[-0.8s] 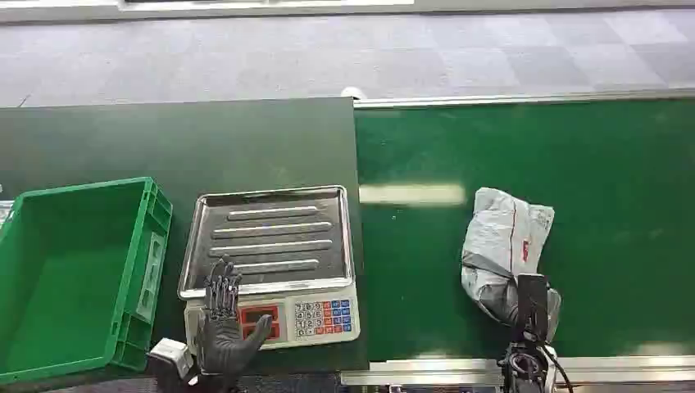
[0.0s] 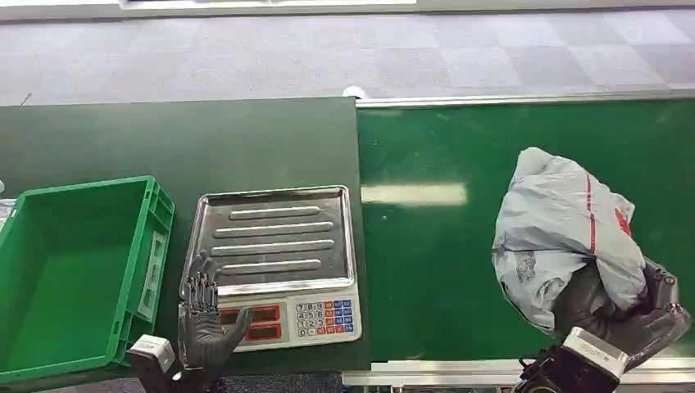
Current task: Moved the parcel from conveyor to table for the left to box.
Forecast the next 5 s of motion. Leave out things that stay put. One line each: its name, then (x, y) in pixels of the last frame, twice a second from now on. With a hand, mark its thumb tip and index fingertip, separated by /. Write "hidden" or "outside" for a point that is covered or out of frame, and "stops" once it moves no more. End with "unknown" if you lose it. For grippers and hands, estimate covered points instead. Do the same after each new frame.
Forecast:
gray plastic parcel with red markings: (565, 241) (498, 206) (317, 206) (283, 228) (248, 250) (252, 247) (277, 241) (302, 239) (302, 239) (304, 239) (309, 238)
left robot hand: (247, 311)/(204, 252) (243, 286)/(195, 225) (211, 243)/(130, 169) (155, 241)/(72, 184) (99, 238)/(13, 199) (99, 234)/(12, 196) (102, 241)/(15, 200) (130, 252)/(48, 203) (217, 242)/(148, 174) (255, 245)/(203, 170) (259, 256)/(227, 181)
right robot hand: (589, 264)/(641, 261) (516, 210)/(558, 199) (342, 190)/(364, 164) (304, 210)/(328, 166) (266, 229)/(293, 168) (285, 220)/(326, 156) (345, 201)/(404, 149) (425, 191)/(505, 160) (479, 205)/(580, 181) (506, 211)/(624, 192) (515, 213)/(648, 195)

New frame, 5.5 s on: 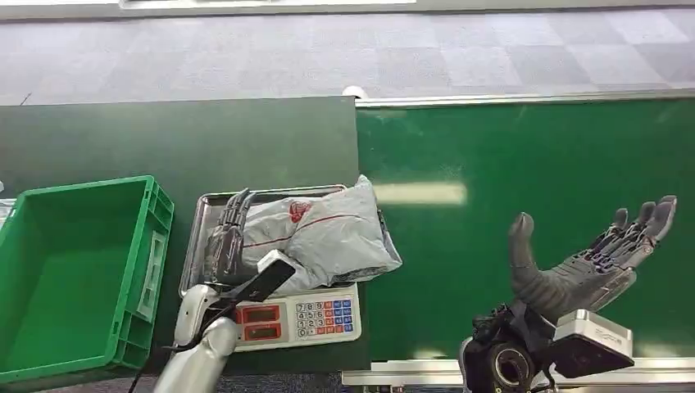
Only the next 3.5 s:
gray plastic parcel with red markings: (313, 238) (308, 232) (309, 233) (254, 226) (172, 217) (99, 191) (112, 188) (99, 201)
left robot hand: (264, 266)/(252, 192) (271, 243)/(265, 212) (250, 236)/(239, 220) (170, 237)/(144, 223) (69, 242)/(35, 236) (9, 212)/(0, 206) (43, 192)/(11, 190) (20, 207)/(3, 199)
right robot hand: (523, 214)/(672, 198) (516, 216)/(658, 195) (513, 216)/(648, 195) (505, 214)/(630, 190) (494, 210)/(612, 183) (509, 226)/(625, 205) (522, 235)/(641, 217) (519, 233)/(636, 214)

